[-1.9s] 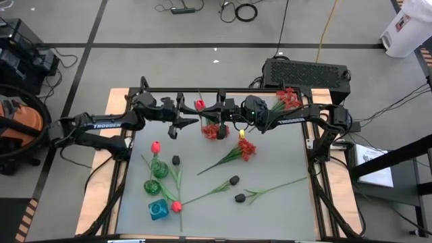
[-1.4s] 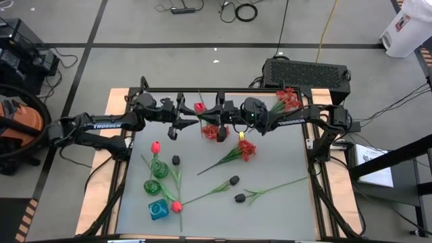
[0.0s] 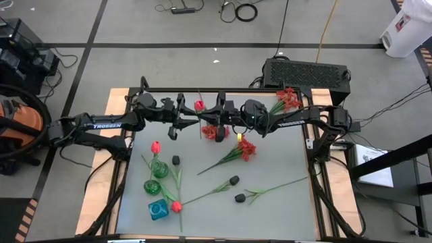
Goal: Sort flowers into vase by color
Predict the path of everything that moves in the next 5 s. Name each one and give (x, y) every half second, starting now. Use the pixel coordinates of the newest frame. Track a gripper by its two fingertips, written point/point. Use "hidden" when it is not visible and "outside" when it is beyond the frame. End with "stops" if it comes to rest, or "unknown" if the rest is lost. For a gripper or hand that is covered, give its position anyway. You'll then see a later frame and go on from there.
red tulip: (200, 117) (200, 118) (199, 120) (193, 120) (190, 120) (191, 120) (191, 120) (189, 118) (175, 111) (156, 113) (133, 123)
robot's left gripper: (199, 115)/(198, 122) (199, 115)/(198, 122) (199, 115)/(198, 122) (200, 116)/(199, 123) (199, 116)/(198, 122) (197, 115)/(196, 122) (197, 118)/(197, 119) (194, 117)/(193, 117) (179, 111)/(179, 112) (161, 112)/(161, 113) (136, 120)/(136, 121)
robot's right gripper: (197, 113)/(197, 113) (197, 112)/(197, 112) (196, 116)/(196, 116) (188, 117)/(188, 117) (188, 118)/(188, 118) (188, 117)/(188, 117) (189, 117)/(189, 117) (188, 121)/(189, 116) (191, 123)/(191, 118) (197, 125)/(198, 119) (205, 125)/(206, 119)

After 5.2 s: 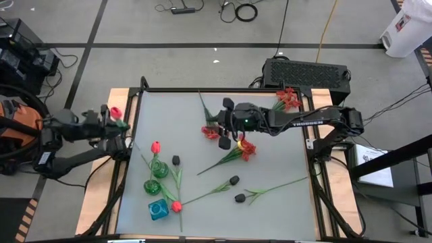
red tulip: (124, 128) (124, 144) (129, 151) (130, 152) (132, 154) (135, 157) (137, 160) (136, 162) (135, 165) stops
robot's left gripper: (130, 128)/(130, 128) (125, 147)/(124, 147) (134, 153)/(134, 153) (133, 158)/(133, 159) (135, 156)/(134, 157) (140, 161)/(139, 162) (141, 166)/(140, 166) (145, 166)/(140, 170) (142, 170)/(136, 174) (132, 170)/(125, 173) (140, 166)/(134, 170)
robot's right gripper: (206, 127)/(206, 121) (210, 127)/(211, 122) (210, 128)/(211, 123) (211, 128)/(212, 123) (212, 129)/(213, 124) stops

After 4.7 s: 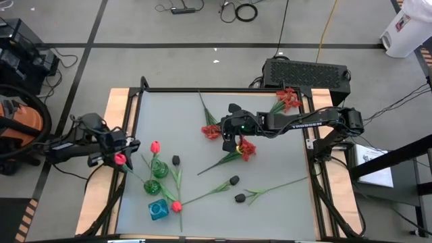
red tulip: (130, 168) (134, 163) (133, 164) (132, 164) (130, 168) (129, 172) (127, 175) (127, 174) (128, 173) (120, 172) (119, 170)
red tulip: (154, 163) (154, 163) (154, 163) (154, 163) (148, 173) (144, 181) stops
round green glass vase: (153, 187) (153, 187) (153, 187) (153, 187) (144, 195) (139, 200) stops
robot's left gripper: (131, 169)/(124, 172) (141, 167)/(136, 170) (138, 169)/(133, 173) (142, 166)/(137, 169) (128, 176)/(122, 178) (137, 170)/(131, 173) (128, 176)/(123, 178) (130, 175)/(124, 178) (131, 175)/(125, 178) (123, 164)/(117, 170) (121, 159)/(116, 165)

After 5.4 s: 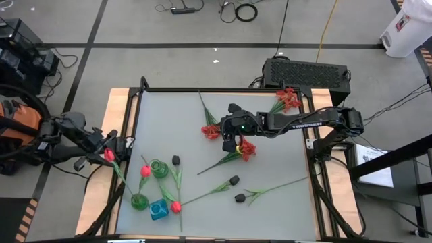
robot's left gripper: (119, 161)/(113, 167) (117, 163)/(110, 168) (118, 161)/(112, 166) (118, 161)/(112, 166) (118, 161)/(112, 166) (118, 161)/(112, 166) (118, 161)/(112, 166) (117, 162)/(111, 167) (122, 158)/(105, 172) stops

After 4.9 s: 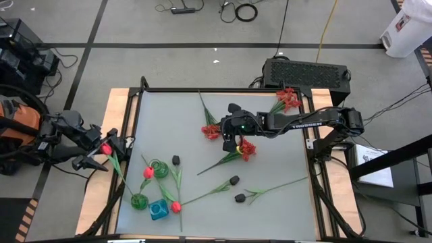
robot's left gripper: (124, 155)/(107, 171) (121, 155)/(104, 170) (113, 151)/(96, 168) (116, 141)/(103, 160) (103, 144)/(88, 162) (98, 147)/(83, 166) (99, 136)/(89, 156) (98, 143)/(85, 162) (93, 145)/(79, 164) (86, 133)/(72, 155) (79, 129)/(64, 152)

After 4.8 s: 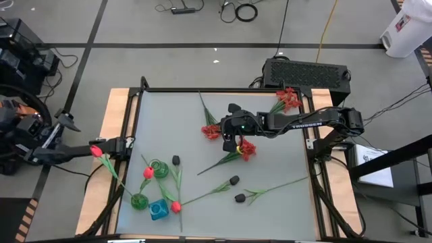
robot's left gripper: (81, 131)/(67, 153) (77, 126)/(64, 149) (83, 122)/(68, 142) (92, 120)/(81, 141) (104, 121)/(94, 139) (127, 124)/(118, 141) (135, 128)/(127, 146) (129, 126)/(126, 143) (110, 102)/(117, 119) (93, 101)/(100, 116) (101, 105)/(108, 119)

